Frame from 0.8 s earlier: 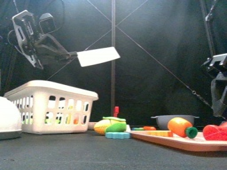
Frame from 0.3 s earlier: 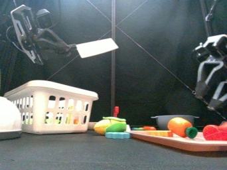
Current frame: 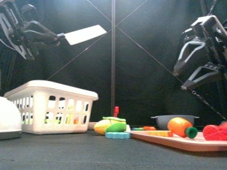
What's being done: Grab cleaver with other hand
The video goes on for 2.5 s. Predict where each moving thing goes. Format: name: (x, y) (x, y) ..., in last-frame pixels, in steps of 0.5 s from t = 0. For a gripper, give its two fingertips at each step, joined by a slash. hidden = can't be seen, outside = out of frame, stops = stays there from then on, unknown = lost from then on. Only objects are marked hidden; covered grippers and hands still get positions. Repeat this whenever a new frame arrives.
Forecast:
white toy cleaver: (82, 36) (74, 37) (85, 16) (93, 8) (98, 6) (99, 7)
left gripper: (63, 36)/(59, 43) (54, 38)/(49, 46) (68, 21)/(65, 26) (80, 13)/(78, 19) (86, 11)/(85, 17) (88, 12)/(86, 19)
right gripper: (175, 74)/(183, 88) (157, 63)/(164, 78) (126, 23)/(131, 39) (115, 7)/(119, 25) (111, 0)/(115, 15) (108, 2)/(113, 14)

